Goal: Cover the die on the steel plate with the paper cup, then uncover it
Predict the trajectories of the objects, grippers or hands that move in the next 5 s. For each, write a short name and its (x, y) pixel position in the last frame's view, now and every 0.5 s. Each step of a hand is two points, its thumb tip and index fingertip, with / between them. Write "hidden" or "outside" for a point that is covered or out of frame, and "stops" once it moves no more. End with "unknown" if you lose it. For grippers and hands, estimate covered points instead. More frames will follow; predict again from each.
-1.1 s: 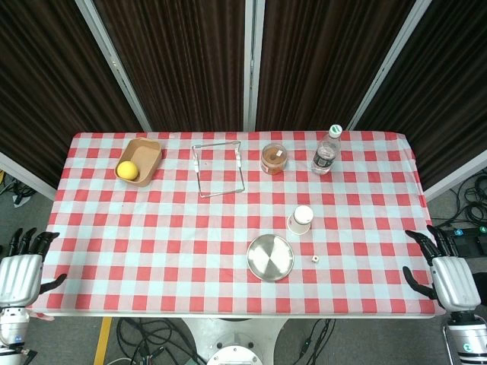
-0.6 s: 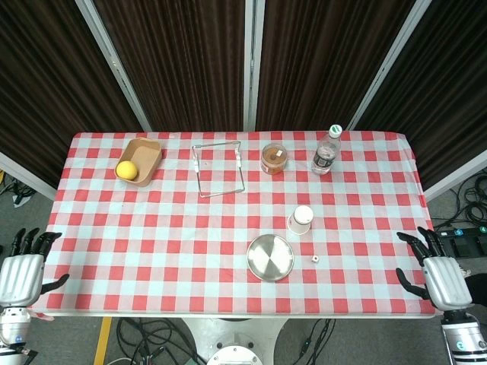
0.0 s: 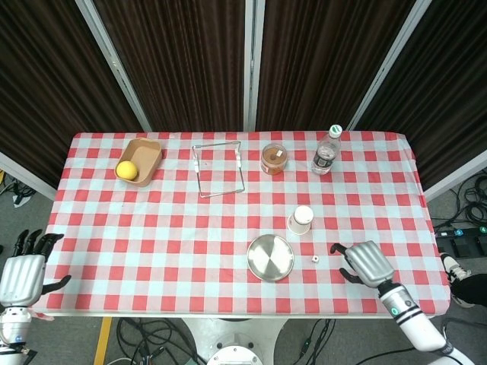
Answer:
small white die: (315, 259) (315, 259) (314, 259) (305, 257) (276, 258) (272, 261) (272, 261) (272, 261) (272, 261) hidden hidden
white paper cup: (301, 220) (301, 220) (301, 220) (301, 220) (301, 220) (301, 220) (301, 220) (300, 219) (293, 227) (275, 248) (271, 254)
right robot hand: (340, 269)/(332, 252) (320, 264)/(312, 252) (316, 263)/(310, 254) (307, 261)/(302, 254) (280, 261)/(271, 248) (285, 250)/(268, 216) (306, 227)/(303, 188) (308, 226)/(306, 196) (300, 232)/(294, 210) (284, 254)/(273, 234) (279, 260)/(267, 241)

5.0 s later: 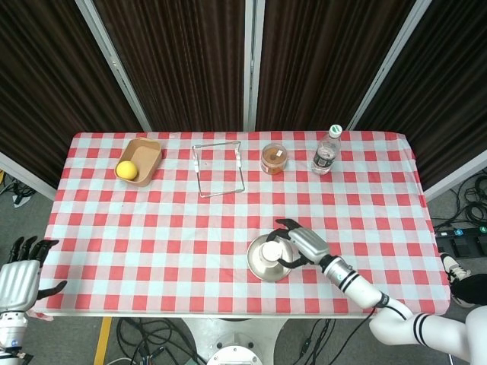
white paper cup: (271, 254) (267, 258) (267, 257) (267, 258) (268, 257) (266, 259) (269, 258) (266, 263) (267, 259) (273, 243) (296, 220)
right robot hand: (279, 260)/(267, 241) (275, 264)/(262, 245) (275, 263)/(263, 244) (275, 263)/(263, 245) (275, 262)/(263, 244) (275, 265)/(263, 246) (277, 264)/(263, 246) (274, 268)/(261, 250) (275, 265)/(262, 246) (283, 249)/(272, 229) (305, 227)/(298, 207)

